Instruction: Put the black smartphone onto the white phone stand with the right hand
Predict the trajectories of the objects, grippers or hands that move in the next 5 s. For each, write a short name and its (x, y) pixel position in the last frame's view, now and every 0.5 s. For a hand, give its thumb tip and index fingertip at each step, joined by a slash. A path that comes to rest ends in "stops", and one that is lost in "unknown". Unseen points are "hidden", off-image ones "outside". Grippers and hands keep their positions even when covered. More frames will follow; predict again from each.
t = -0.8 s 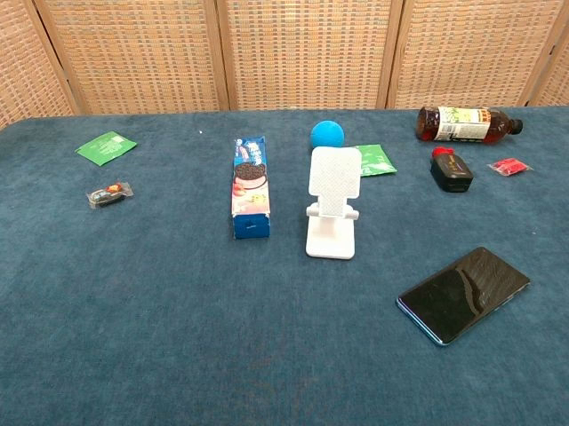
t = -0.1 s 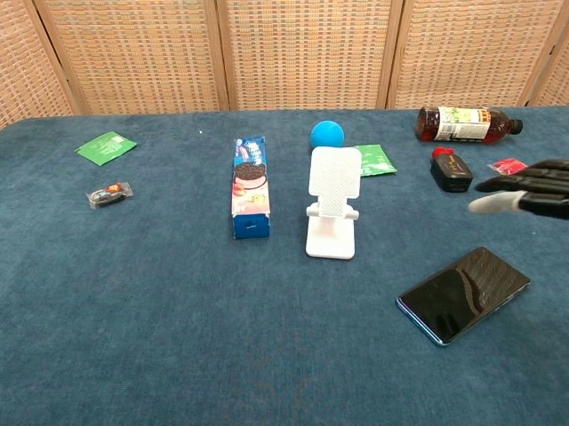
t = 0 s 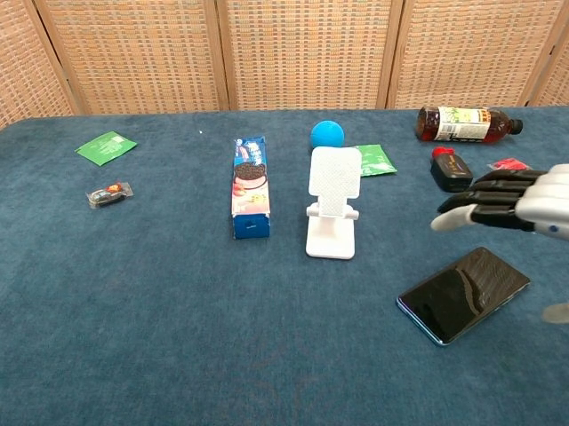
black smartphone: (463, 295) (463, 295) (463, 295) (468, 297) (469, 248) (415, 123) (352, 105) (348, 119) (333, 135) (346, 147) (349, 162)
right robot hand: (543, 314)/(432, 225) (512, 320)/(411, 248) (487, 327)/(397, 270) (488, 333)/(419, 288) (492, 285)/(417, 244) (444, 149)/(361, 130) (377, 145)/(309, 142) (373, 157)/(308, 158) (362, 170)/(296, 176) (373, 180)/(311, 188) (380, 185)/(282, 194)

